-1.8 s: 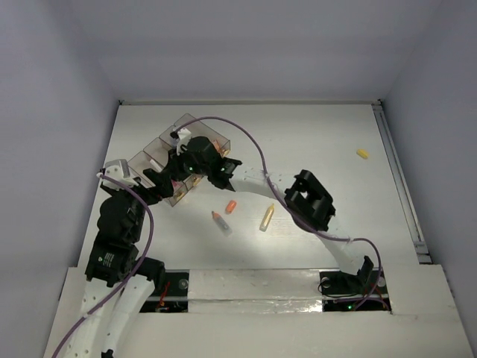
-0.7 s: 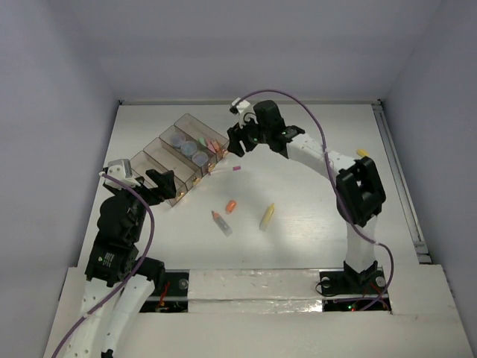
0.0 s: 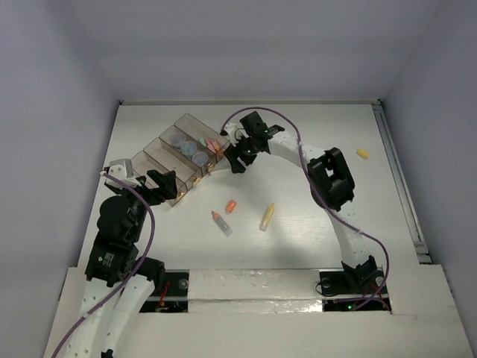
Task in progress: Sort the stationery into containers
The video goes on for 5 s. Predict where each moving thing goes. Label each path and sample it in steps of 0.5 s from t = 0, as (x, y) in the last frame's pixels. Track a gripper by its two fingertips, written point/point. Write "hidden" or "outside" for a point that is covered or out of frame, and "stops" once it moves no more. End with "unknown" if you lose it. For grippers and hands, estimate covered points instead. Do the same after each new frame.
white pen with purple cap: (224, 171) (234, 177) (245, 182) (214, 174) (172, 166) (168, 170) hidden hidden hidden (167, 183) (167, 183)
robot's left gripper: (145, 176)/(173, 171) (146, 175)/(174, 171) (147, 175)/(175, 171) (147, 175)/(175, 171) (145, 175)/(173, 170) (145, 175)/(173, 171) (146, 175)/(174, 171) (147, 174)/(174, 171) (164, 174)/(189, 171) (199, 205)/(218, 201) (210, 228)/(229, 222)
robot's right gripper: (233, 172)/(241, 161) (226, 175)/(229, 170) (248, 182)/(248, 182) (222, 166)/(223, 166) (171, 168)/(172, 168) (164, 172)/(166, 171) (163, 174)/(171, 169) (199, 160)/(204, 157) (239, 184)/(245, 181) (262, 192)/(269, 188) (268, 206)/(274, 202)

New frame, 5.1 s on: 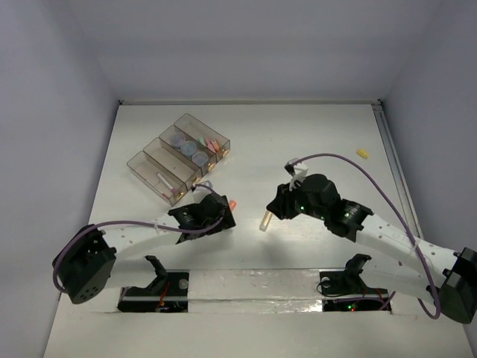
orange highlighter: hidden hidden hidden hidden hidden (213, 204) (212, 204) (208, 202) (203, 201) stops
orange cap: (231, 206) hidden hidden hidden (232, 205) (232, 205) hidden (224, 198) (222, 199) (222, 200) hidden
robot's left gripper: (212, 227)/(232, 221) (219, 225)/(237, 222) (221, 227)/(228, 226) (220, 225)/(229, 224) (220, 224)/(224, 223) (214, 212)/(219, 212) (209, 212)/(213, 212) (207, 209)/(211, 209) (202, 207)/(206, 207) stops
robot's right gripper: (266, 207)/(272, 203) (262, 208)/(268, 204) (263, 210)/(269, 206) (263, 211)/(268, 207) (259, 212)/(271, 206) (241, 208)/(255, 206) (227, 210)/(238, 209) (217, 203)/(229, 201) (214, 200)/(224, 196) (217, 199)/(226, 195) (220, 196)/(225, 193)

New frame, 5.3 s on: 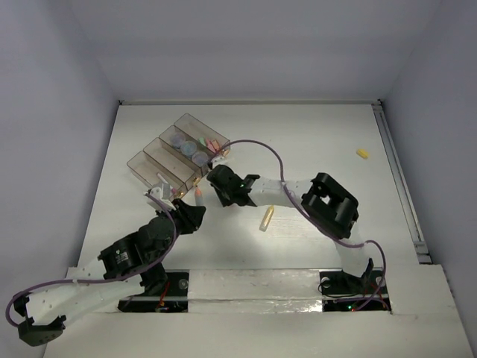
orange highlighter: (200, 201) (206, 198) (230, 186) (242, 180) (249, 177) (251, 174) (251, 174) (251, 173) (251, 172) (253, 170) (252, 167)
orange cap: hidden (249, 159) (245, 149) (246, 148) (250, 146) (251, 146) stops
robot's left gripper: (199, 208)/(203, 207) (205, 203)/(209, 202) (232, 187)/(236, 188) (243, 186)/(246, 188) (247, 180)/(251, 181) (250, 178)/(253, 179) (249, 177)/(252, 178) (249, 176)/(252, 178) (248, 175)/(251, 176) stops
robot's right gripper: (225, 197)/(230, 194) (244, 156)/(248, 154) (241, 144)/(240, 144) (243, 141)/(242, 142) (248, 138)/(246, 138) (249, 138)/(247, 139) stops

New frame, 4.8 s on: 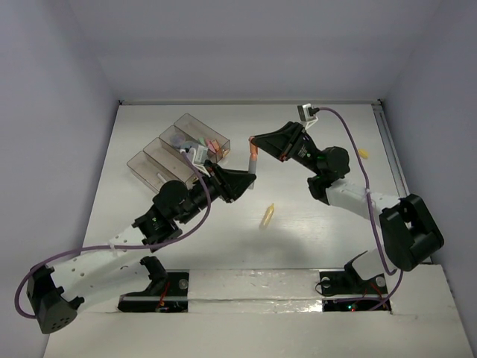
orange highlighter: (252, 169) (253, 165) (253, 163) (251, 163) (251, 164) (251, 166) (250, 163) (247, 161) (247, 161) (241, 160) (225, 146)
orange cap: (253, 145) (254, 144) (254, 143) (252, 143) (251, 144) (253, 147) (254, 145) (256, 145) (254, 145) (245, 144) (221, 127)
robot's left gripper: (250, 172)/(253, 173) (250, 168)/(253, 170) (252, 166)/(255, 167) (248, 165)/(250, 167) (249, 166)/(252, 168) (248, 167)/(251, 169) (247, 164)/(250, 166) (243, 161)/(246, 163) (244, 161)/(247, 163) (239, 163)/(242, 166) (222, 146)/(225, 148)
robot's right gripper: (252, 139)/(250, 138) (252, 139)/(250, 138) (253, 138)/(251, 136) (251, 139)/(249, 136) (249, 141)/(247, 139) (252, 145)/(250, 142) (253, 144)/(251, 140) (254, 146)/(254, 141) (252, 145)/(252, 141) (244, 146)/(243, 142) (235, 177)/(230, 162)

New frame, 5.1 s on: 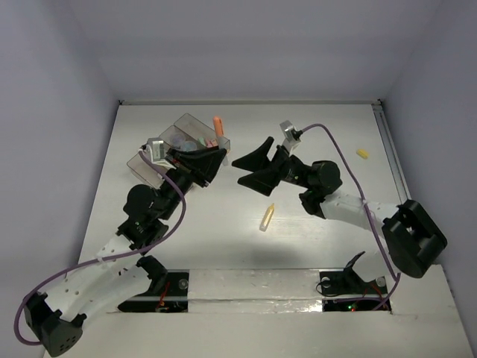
orange highlighter: (223, 145) (194, 144) (173, 158) (176, 165) (182, 172) hidden (182, 172) stops
orange cap: (218, 125) (187, 129) (165, 147) (167, 153) hidden hidden (176, 163) stops
robot's left gripper: (220, 146)/(223, 147) (185, 143)/(188, 140) (174, 160)/(176, 157) (173, 165)/(176, 162) (169, 167)/(178, 154) (199, 158)/(212, 152) (248, 191)/(261, 194) (250, 209)/(262, 217) (250, 214)/(261, 222) stops
robot's right gripper: (238, 177)/(233, 161) (256, 191)/(257, 174) (263, 193)/(273, 181) (266, 193)/(277, 182) (266, 192)/(279, 181) (272, 174)/(285, 169) (303, 142)/(317, 145) (344, 127)/(356, 129) (349, 144)/(367, 144) (350, 152)/(365, 151) (355, 157)/(365, 156)

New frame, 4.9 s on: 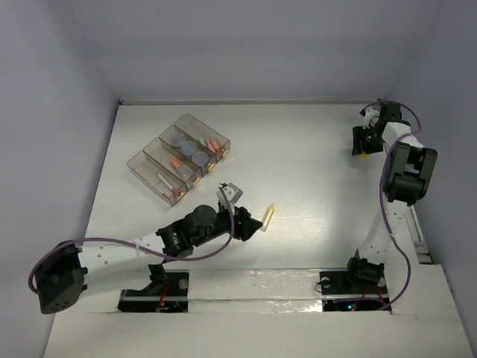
yellow highlighter: (267, 217) (267, 217) (267, 217) (267, 217) (267, 217) (267, 217) hidden hidden hidden hidden (271, 173)
yellow cap: (362, 154) (362, 154) (361, 153) (348, 152) (326, 153) (301, 156) (304, 163) (303, 167) (303, 169) (302, 161) (302, 146)
robot's left gripper: (251, 214)/(261, 221) (249, 212)/(258, 220) (249, 215)/(259, 222) (249, 217)/(259, 223) (249, 211)/(262, 217) (259, 206)/(270, 211) (260, 209)/(270, 214) (261, 216)/(270, 220) (263, 215)/(267, 217) (269, 194)/(274, 196) (270, 171)/(273, 172)
robot's right gripper: (353, 155)/(365, 154) (356, 158)/(368, 157) (356, 155)/(368, 154) (355, 152)/(359, 152) (325, 145)/(330, 145) (295, 154)/(299, 154) (301, 159)/(306, 159) (299, 163)/(304, 163) (301, 163)/(305, 163) (297, 157)/(300, 157) (303, 140)/(303, 137)

